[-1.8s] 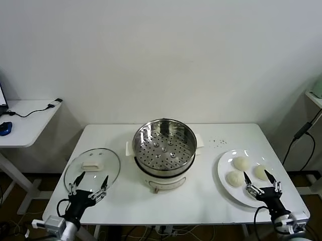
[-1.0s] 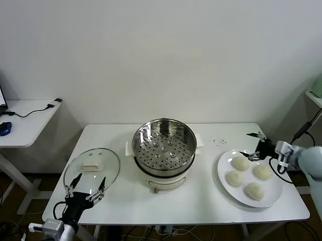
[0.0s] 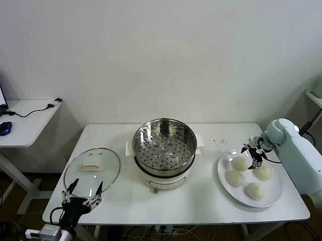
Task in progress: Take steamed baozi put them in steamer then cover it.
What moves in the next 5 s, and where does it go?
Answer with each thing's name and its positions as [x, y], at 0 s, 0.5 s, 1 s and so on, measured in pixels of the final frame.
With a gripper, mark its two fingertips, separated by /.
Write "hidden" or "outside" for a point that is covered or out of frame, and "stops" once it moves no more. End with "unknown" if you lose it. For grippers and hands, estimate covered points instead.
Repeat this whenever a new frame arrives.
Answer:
white baozi: [241, 163] [241, 163] [241, 162] [232, 142] [213, 124] [190, 126] [168, 128] [164, 131] [163, 133] stops
robot's right gripper: [240, 154]/[246, 170] [237, 155]/[243, 171] [239, 157]/[242, 169] [232, 135]/[236, 147] [189, 109]/[195, 120] [165, 116]/[177, 123] [158, 127]/[171, 130] [157, 132]/[170, 134] [156, 131]/[173, 136] [166, 120]/[182, 130] [204, 114]/[213, 131]

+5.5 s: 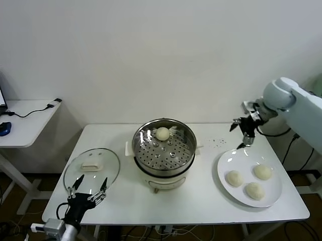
white baozi: [235, 178] [235, 178] [235, 178] [235, 178] [233, 167] [231, 155] [207, 133] [172, 125] [153, 139] [150, 148] [150, 148]
robot's left gripper: [83, 176]/[105, 178] [82, 179]/[104, 181] [82, 180]/[104, 182] [81, 181]/[104, 183] [81, 181]/[104, 184] [82, 180]/[104, 182] [82, 175]/[104, 177] [80, 171]/[102, 173] [78, 170]/[100, 171] stops
robot's right gripper: [233, 136]/[239, 154] [236, 160]/[242, 178] [233, 168]/[239, 185] [232, 170]/[237, 187] [233, 171]/[236, 185] [233, 157]/[236, 169] [203, 120]/[207, 133] [164, 119]/[167, 130] [152, 135]/[155, 146] [148, 142]/[152, 153] [151, 136]/[156, 151]

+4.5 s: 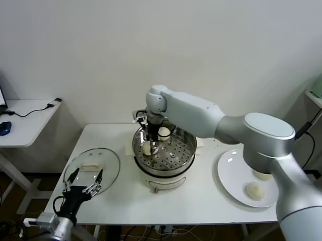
white baozi: [255, 191] [255, 191] [255, 191] [255, 191] [255, 191] [255, 191] [255, 191] [253, 186] [244, 162] [203, 132] [176, 140]
robot's left gripper: [78, 169]/[100, 170] [78, 169]/[100, 170] [81, 169]/[103, 170] [80, 171]/[102, 173] [80, 176]/[102, 177] [79, 177]/[101, 178] [79, 177]/[101, 178] [80, 177]/[102, 178] [80, 176]/[102, 177] [80, 173]/[102, 175] [80, 172]/[102, 174]
robot's right gripper: [148, 142]/[152, 153] [151, 136]/[156, 151] [192, 123]/[199, 140] [232, 146]/[241, 164] [244, 171]/[255, 189] [248, 180]/[258, 198] [248, 181]/[257, 199] [251, 183]/[257, 197] [243, 162]/[248, 173] [195, 123]/[203, 133] [166, 138]/[178, 143]

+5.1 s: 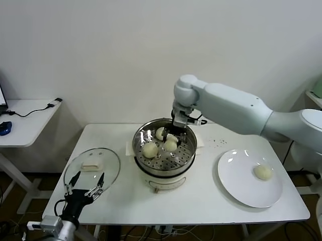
white baozi: [171, 145] [167, 160] [165, 162] stops
white baozi: [263, 172] [263, 172] [263, 172] [263, 172] [263, 172] [263, 172] [263, 172] [263, 172] [263, 172] [260, 161] [222, 132]
robot's right gripper: [164, 145]/[177, 149] [161, 160]/[174, 160] [157, 161]/[175, 162] [183, 130]/[200, 142] [235, 129]/[244, 147] [251, 148]/[258, 164] [254, 160]/[261, 177] [257, 164]/[264, 180] [258, 165]/[265, 181] [258, 158]/[263, 170] [220, 126]/[225, 138]

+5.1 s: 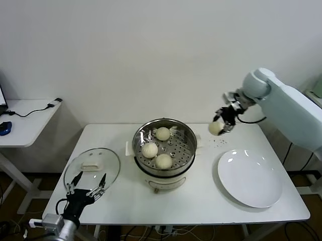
white baozi: [216, 128] [183, 129] [177, 136] [178, 141] [179, 143] stops
robot's left gripper: [82, 173]/[104, 175] [83, 169]/[105, 171] [82, 168]/[104, 170] [82, 168]/[105, 170] [83, 169]/[105, 170] [81, 166]/[103, 167] [74, 160]/[96, 158] [68, 154]/[91, 155] [64, 154]/[80, 165] [79, 157]/[85, 170] [85, 157]/[88, 169]
robot's right gripper: [213, 124]/[218, 136] [179, 125]/[185, 137] [176, 132]/[182, 143] [175, 136]/[182, 147] [175, 130]/[183, 145] [179, 101]/[178, 119] [206, 77]/[191, 90] [255, 116]/[235, 117] [267, 140]/[248, 137] [267, 146]/[247, 144] [266, 148]/[247, 145]

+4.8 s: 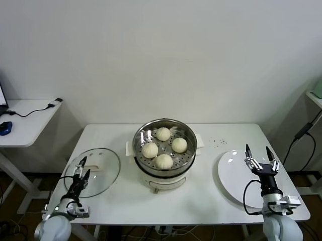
glass lid with white handle: [92, 172] [92, 172] [92, 172] [93, 171] [93, 170] [88, 169] [81, 159] [103, 146] [131, 140] [153, 139] [166, 139]
robot's left gripper: [85, 158]/[89, 170] [85, 155]/[88, 168] [84, 151]/[88, 163] [84, 148]/[88, 159] [87, 153]/[89, 157] [85, 154]/[85, 155] [66, 145]/[67, 146] [80, 130]/[82, 132] [128, 116]/[129, 118] [158, 118]/[159, 119] [160, 119]/[161, 120]
robot's right gripper: [266, 147]/[246, 145] [268, 149]/[248, 146] [270, 153]/[250, 150] [269, 154]/[250, 151] [269, 154]/[250, 151] [269, 153]/[249, 150] [269, 154]/[250, 151] [270, 159]/[250, 156] [267, 164]/[247, 161] [264, 163]/[245, 161] [264, 163]/[244, 160]

